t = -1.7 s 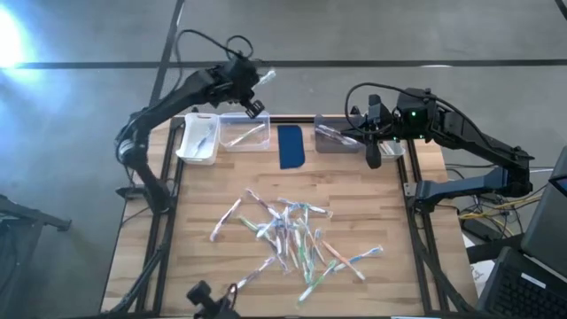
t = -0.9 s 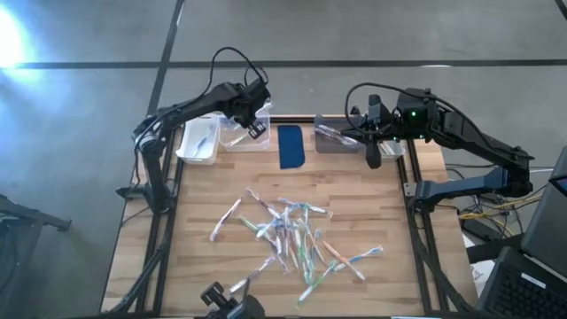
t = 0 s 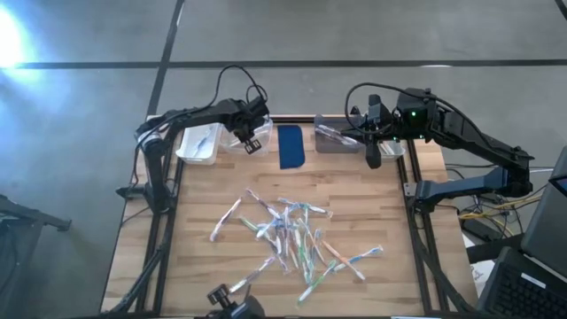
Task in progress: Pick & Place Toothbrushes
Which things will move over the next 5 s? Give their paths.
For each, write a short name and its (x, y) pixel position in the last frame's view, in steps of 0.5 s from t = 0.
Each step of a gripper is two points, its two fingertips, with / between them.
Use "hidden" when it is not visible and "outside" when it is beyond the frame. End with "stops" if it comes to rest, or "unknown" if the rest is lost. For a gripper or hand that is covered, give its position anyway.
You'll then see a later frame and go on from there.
robot's left gripper: (246, 135)/(247, 136) (244, 139)/(245, 139) (240, 136)/(240, 137) (236, 132)/(240, 140) (238, 124)/(245, 132) (247, 129)/(253, 138) (250, 144)/(255, 154) (247, 153)/(250, 164) (244, 173)/(246, 184) (258, 202)/(260, 212) (265, 208)/(268, 218)

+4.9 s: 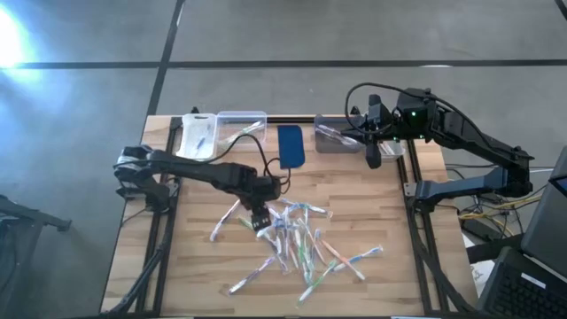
blue wrapped toothbrush: (276, 221) (276, 221) (276, 221) (276, 221) (276, 221) (276, 221) (273, 220) (266, 217) (252, 204) (281, 187) (294, 175)
robot's left gripper: (263, 207)/(267, 218) (281, 205)/(283, 216) (271, 207)/(276, 217) (272, 213)/(278, 222) (272, 217)/(279, 225) (274, 219)/(278, 224) (275, 224)/(275, 224) (269, 223)/(269, 223) (251, 205)/(251, 205) (281, 185)/(282, 186) (290, 177)/(290, 177)

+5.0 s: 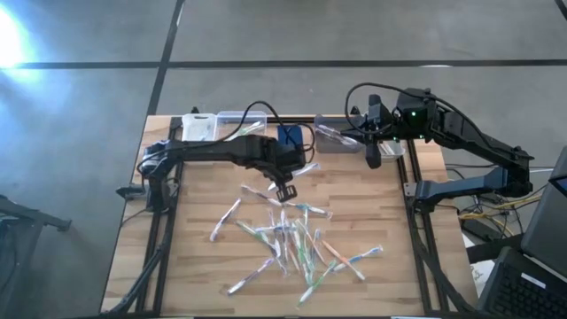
blue wrapped toothbrush: (294, 175) (297, 164) (300, 153) (303, 142) (312, 137) (315, 134) (312, 137) (314, 142) (332, 148) (355, 122) (343, 112)
robot's left gripper: (290, 177)/(290, 177) (297, 165)/(297, 165) (298, 134)/(298, 134) (297, 142)/(297, 142) (308, 137)/(308, 137) (311, 133)/(311, 133) (310, 133)/(310, 133) (310, 134)/(311, 132) (306, 132)/(304, 132) (315, 108)/(316, 118) (329, 105)/(327, 120)
robot's right gripper: (341, 133)/(341, 133) (341, 133)/(341, 133) (337, 129)/(337, 129) (339, 117)/(339, 116) (331, 126)/(330, 118) (321, 122)/(319, 112) (322, 111)/(321, 109) (324, 110)/(324, 109) (337, 139)/(337, 139) (345, 143)/(345, 142) (332, 140)/(332, 139)

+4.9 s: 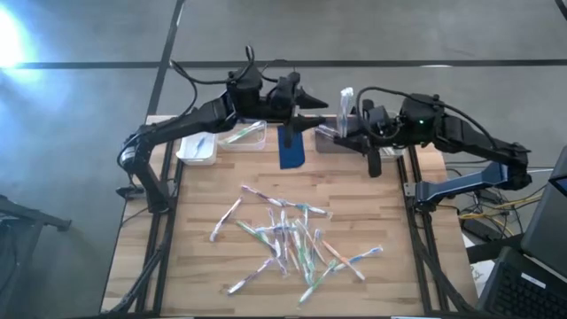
blue wrapped toothbrush: (345, 113) (337, 110) (329, 107) (326, 105) (326, 104) (265, 107) (217, 116) (198, 130) (196, 136) stops
robot's left gripper: (327, 104)/(326, 119) (330, 101)/(328, 117) (330, 103)/(328, 119) (329, 108)/(329, 111) (330, 107)/(329, 109) (291, 103)/(292, 104) (210, 111)/(211, 111) (194, 122)/(195, 123) (198, 131)/(199, 131) stops
robot's right gripper: (334, 140)/(334, 140) (325, 137)/(324, 137) (317, 135)/(317, 135) (318, 133)/(318, 132) (319, 134)/(319, 128) (353, 133)/(356, 122) (368, 130)/(374, 122) (368, 131)/(373, 123) (368, 129)/(374, 121) stops

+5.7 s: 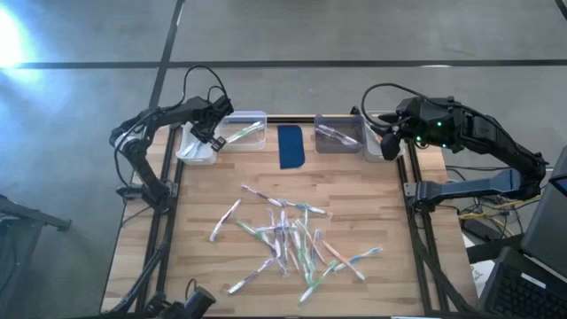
robot's left gripper: (201, 137)/(202, 138) (203, 137)/(204, 138) (197, 136)/(203, 141) (207, 131)/(214, 135) (198, 128)/(203, 131) (204, 146)/(209, 148) (212, 151)/(216, 153) (220, 126)/(224, 128) (227, 122)/(232, 123) (222, 123)/(226, 124) (220, 143)/(223, 146)

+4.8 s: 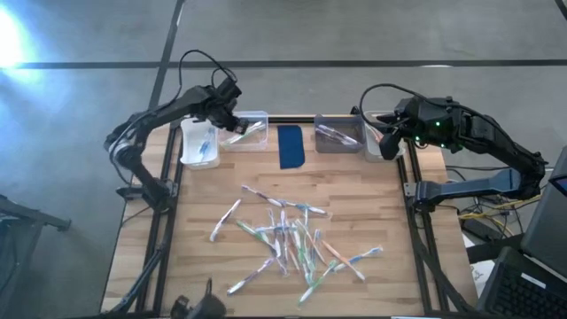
robot's left gripper: (230, 126)/(234, 128) (195, 159)/(197, 164) (185, 171)/(186, 175) (184, 163)/(186, 168) (179, 165)/(181, 169) (216, 171)/(218, 175) (260, 154)/(261, 159) (245, 150)/(246, 155) (231, 164)/(231, 169) (228, 178)/(228, 184) (196, 172)/(195, 178)
robot's right gripper: (372, 124)/(376, 119) (372, 123)/(375, 120) (371, 124)/(376, 119) (371, 125)/(376, 118) (372, 124)/(376, 119) (371, 124)/(376, 118) (369, 125)/(374, 118) (355, 130)/(357, 126) (337, 128)/(338, 126) (311, 122)/(313, 117) (299, 119)/(300, 116)

